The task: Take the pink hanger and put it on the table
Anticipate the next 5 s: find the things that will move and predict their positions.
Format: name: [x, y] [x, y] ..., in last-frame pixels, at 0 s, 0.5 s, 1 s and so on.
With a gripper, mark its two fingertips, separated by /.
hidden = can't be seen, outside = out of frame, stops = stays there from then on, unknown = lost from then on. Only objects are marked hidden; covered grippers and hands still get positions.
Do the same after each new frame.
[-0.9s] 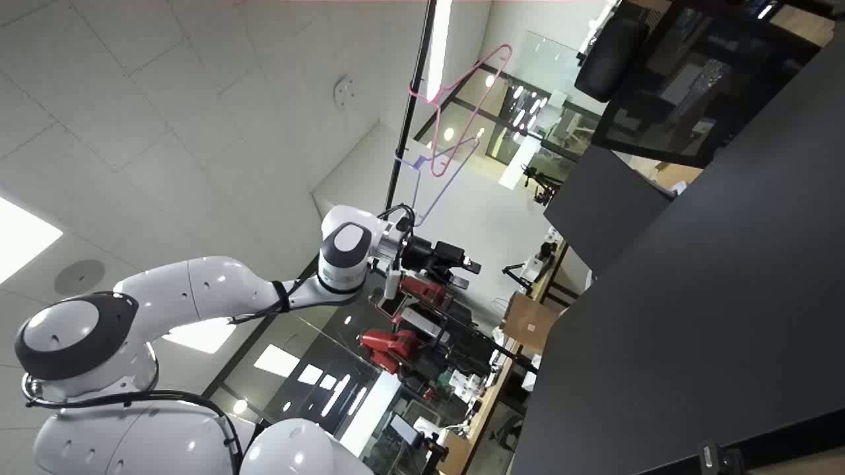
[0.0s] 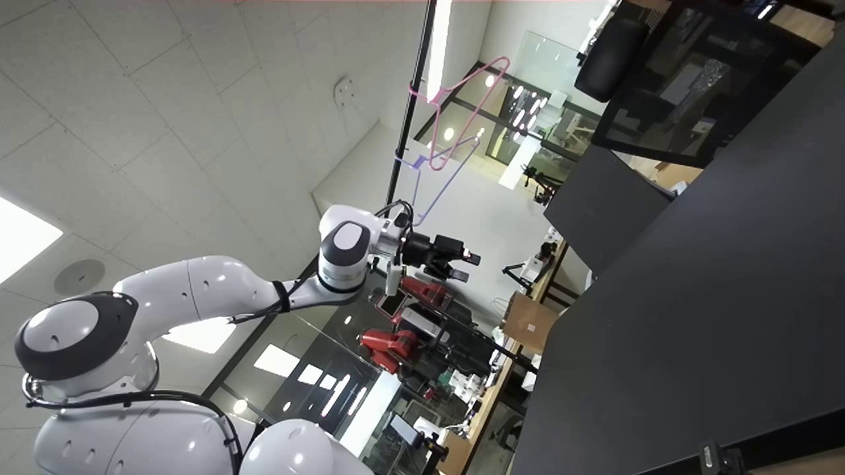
pink plastic hanger: [459, 107] [459, 109] [459, 110] [459, 110] [459, 110] [459, 110] [459, 110] [458, 113] [453, 120] [443, 125] [448, 148]
gripper: [479, 261]/[468, 278] [462, 202]/[453, 223] [447, 154]/[443, 177] [433, 133]/[431, 157] [431, 115]/[430, 139] [421, 89]/[422, 116] [434, 77]/[433, 104] [449, 87]/[446, 100] [444, 105]/[443, 106] [432, 111]/[431, 113] [437, 134]/[437, 135]

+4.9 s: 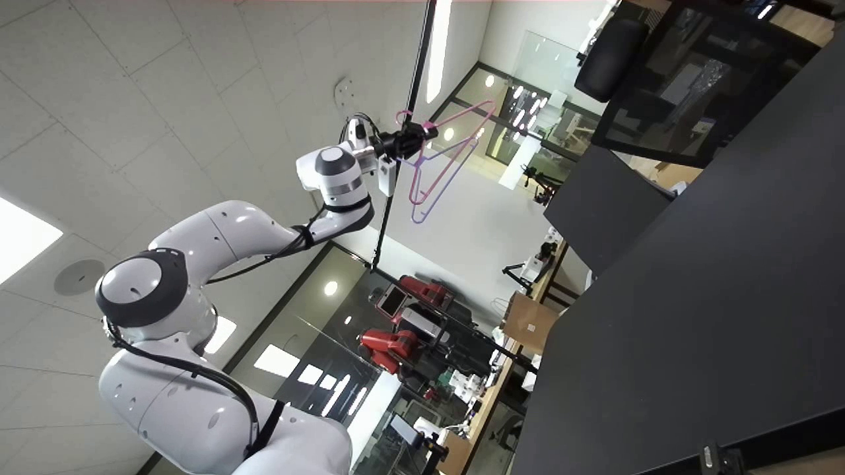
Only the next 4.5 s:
pink plastic hanger: [442, 146] [482, 156] [520, 161] [531, 157] [570, 158] [637, 168] [672, 182] [708, 196] [734, 207] [746, 212]
gripper: [436, 131]/[435, 132] [472, 141]/[472, 142] [513, 144]/[513, 146] [512, 144]/[511, 145] [551, 137]/[551, 139] [641, 166]/[641, 168] [687, 184]/[687, 185] [690, 183]/[690, 185] [708, 195]/[708, 196] [712, 216]/[709, 227]

